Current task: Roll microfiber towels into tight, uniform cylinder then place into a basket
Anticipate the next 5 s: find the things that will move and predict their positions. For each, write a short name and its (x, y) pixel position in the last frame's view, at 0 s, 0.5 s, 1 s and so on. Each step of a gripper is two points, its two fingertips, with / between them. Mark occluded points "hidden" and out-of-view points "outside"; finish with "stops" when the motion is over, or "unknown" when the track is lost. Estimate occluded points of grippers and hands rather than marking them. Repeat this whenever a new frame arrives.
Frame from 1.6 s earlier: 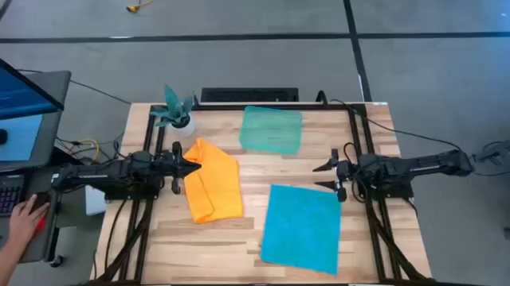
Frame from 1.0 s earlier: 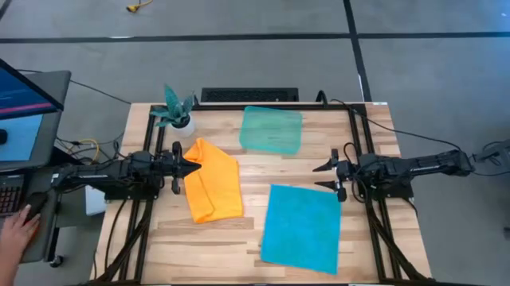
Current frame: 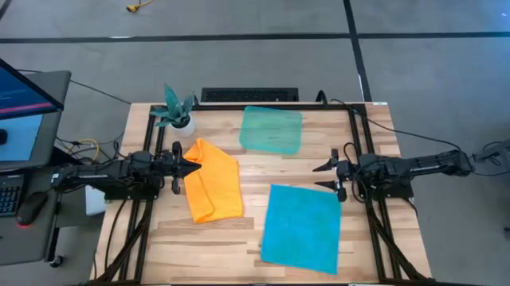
robot's right gripper: (314, 183)/(313, 171) (314, 183)/(313, 171) (314, 183)/(313, 171) (314, 183)/(313, 171) (314, 183)/(313, 171) (314, 179)/(313, 166) (313, 178)/(313, 165) (313, 178)/(313, 165) (314, 178)/(313, 167) (326, 170)/(321, 159) (318, 185)/(312, 173)

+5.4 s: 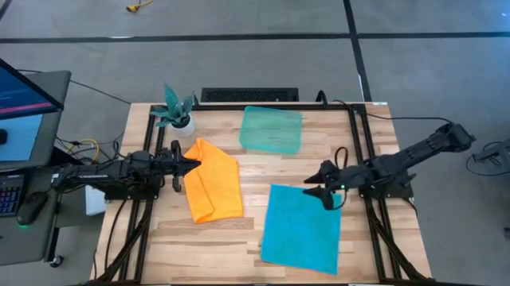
blue microfiber towel: (302, 229) (302, 229) (300, 226) (290, 213) (284, 206) stops
robot's left gripper: (202, 162)/(202, 163) (201, 158)/(201, 158) (202, 161)/(202, 161) (202, 161)/(202, 161) (202, 161)/(202, 161) (201, 160)/(201, 160) (204, 162)/(204, 162) (231, 176)/(231, 176) (241, 186)/(241, 186) (234, 217)/(233, 217) (234, 218)/(231, 222)
robot's right gripper: (302, 192)/(304, 182) (300, 202)/(304, 194) (290, 208)/(294, 200) (277, 199)/(282, 191) (264, 195)/(268, 186) (284, 193)/(288, 180) (299, 196)/(302, 183) (305, 195)/(308, 182) (314, 193)/(318, 181) (310, 202)/(313, 189) (307, 201)/(310, 188)

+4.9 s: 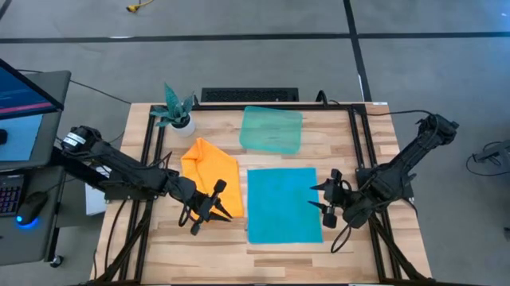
robot's left gripper: (233, 219)/(232, 221) (239, 209)/(233, 222) (256, 214)/(251, 226) (258, 225)/(253, 236) (257, 236)/(251, 247) (258, 235)/(253, 247) (257, 235)/(253, 246) (258, 235)/(253, 246) (258, 234)/(253, 246) (255, 236)/(250, 248) (254, 229)/(251, 239)
robot's right gripper: (307, 202)/(310, 188) (303, 203)/(305, 188) (306, 215)/(307, 199) (308, 221)/(307, 206) (307, 236)/(307, 222) (312, 242)/(313, 229) (309, 237)/(311, 227) (310, 247)/(310, 236) (311, 246)/(311, 236) (309, 242)/(310, 237) (309, 242)/(310, 237)

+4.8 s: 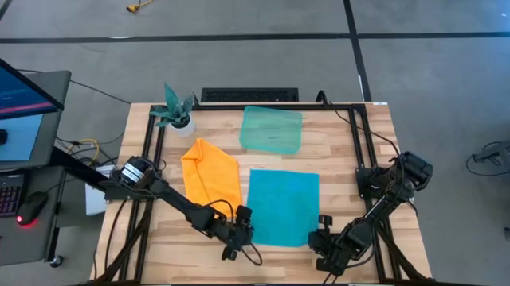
robot's left gripper: (255, 230)/(251, 241) (252, 235)/(251, 239) (250, 239)/(250, 239) (246, 234)/(246, 234) (249, 204)/(249, 204) (247, 194)/(247, 194) (248, 195)/(248, 195) (248, 190)/(249, 191) (247, 190)/(248, 196) (258, 206)/(258, 211) (258, 190)/(259, 194)
robot's right gripper: (309, 242)/(310, 237) (309, 242)/(310, 237) (306, 243)/(306, 243) (302, 246)/(302, 245) (306, 212)/(307, 211) (307, 199)/(307, 198) (305, 195)/(306, 194) stops

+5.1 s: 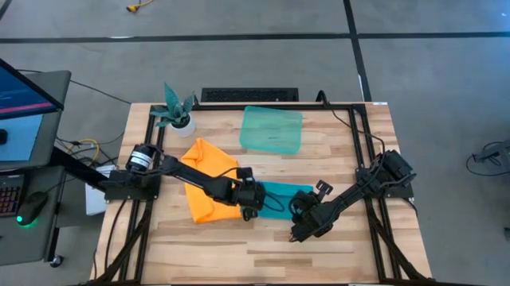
blue microfiber towel: (278, 200) (280, 199) (282, 198) (282, 198) (282, 198) (282, 198) (283, 196) (285, 194) (286, 190) (287, 184) (287, 184)
robot's left gripper: (258, 189)/(259, 193) (254, 188)/(255, 192) (247, 187)/(248, 191) (245, 196)/(245, 200) stops
robot's right gripper: (306, 195)/(307, 194) (310, 188)/(315, 182) (313, 184)/(319, 177) (309, 204)/(312, 197) (302, 207)/(303, 201) (311, 204)/(313, 197) (305, 206)/(307, 200) (307, 210)/(309, 204) (312, 185)/(316, 181) (307, 189)/(311, 184) (275, 197)/(278, 191)

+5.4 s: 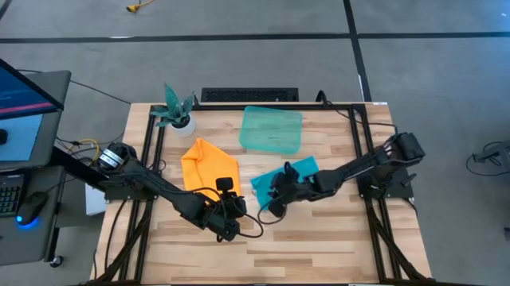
blue microfiber towel: (287, 184) (288, 184) (293, 188) (304, 199) (312, 203) (312, 203) (312, 203) (312, 203) (309, 203) (303, 204) (297, 205)
robot's right gripper: (267, 194)/(270, 189) (268, 203)/(270, 197) (286, 216)/(288, 209) (314, 232)/(315, 226) (314, 225)/(315, 218) (311, 187)/(314, 181) (320, 178)/(324, 173) (315, 176)/(320, 172) (309, 179)/(314, 175) (289, 178)/(293, 175) (283, 183)/(287, 179)

